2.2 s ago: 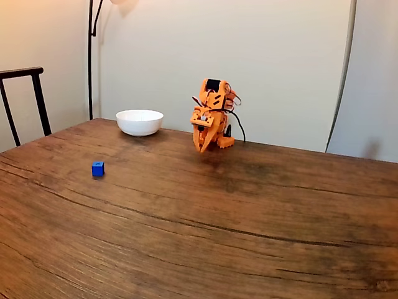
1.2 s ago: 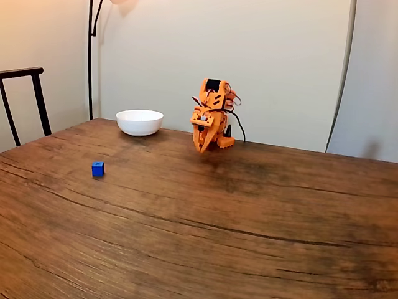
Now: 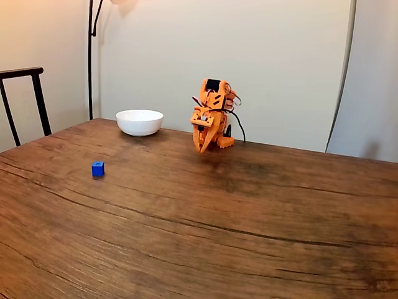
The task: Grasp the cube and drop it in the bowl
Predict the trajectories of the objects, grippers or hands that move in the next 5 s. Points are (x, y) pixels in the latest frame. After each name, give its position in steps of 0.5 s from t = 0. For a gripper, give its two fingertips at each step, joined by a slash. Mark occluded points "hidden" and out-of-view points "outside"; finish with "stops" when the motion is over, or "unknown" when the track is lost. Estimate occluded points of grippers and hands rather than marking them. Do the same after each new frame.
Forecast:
gripper: (198, 148)/(198, 148) (198, 148)/(198, 148) (198, 148)/(198, 148) (198, 148)/(198, 148) (198, 148)/(198, 148) (197, 146)/(197, 146) (188, 113)/(188, 113) (176, 84)/(176, 84) (150, 80)/(150, 80) (125, 85)/(125, 85) (105, 98)/(105, 98)

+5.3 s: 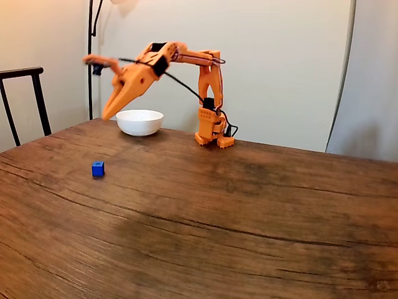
blue cube: (98, 169) (98, 169) (98, 169) (98, 169) (98, 169) (98, 170) (98, 170) (99, 170) (101, 171) (104, 171) (107, 144)
gripper: (98, 104)/(98, 104) (83, 127)/(70, 118) (89, 153)/(67, 139) (92, 166)/(68, 150) (92, 171)/(68, 155) (91, 173)/(68, 157) (87, 172)/(77, 165) (87, 177)/(78, 170) (87, 177)/(82, 173) (93, 178)/(87, 175) (89, 143)/(85, 141)

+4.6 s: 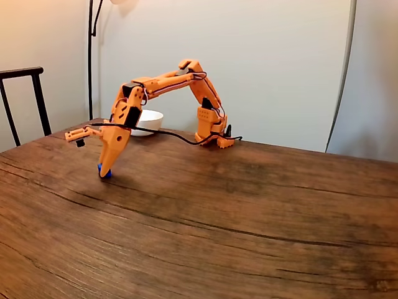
blue cube: (104, 171) (109, 138) (106, 112) (116, 91) (135, 77) (138, 87) (140, 98) hidden hidden hidden hidden
gripper: (91, 175)/(86, 171) (91, 139)/(88, 136) (89, 102)/(87, 101) (95, 73)/(94, 73) (128, 70)/(128, 70) (133, 76)/(135, 77) (126, 88)/(129, 89) (128, 100)/(132, 101) (120, 95)/(128, 97) (123, 87)/(122, 87) (165, 77)/(159, 77)

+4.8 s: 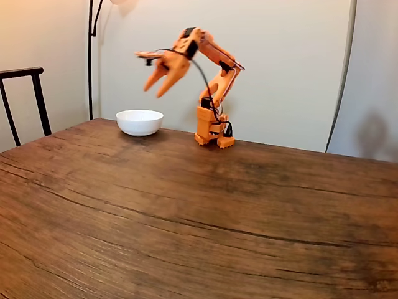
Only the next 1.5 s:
gripper: (148, 87)/(140, 87) (183, 80)/(182, 80) (203, 100)/(203, 100) (200, 124)/(200, 124)

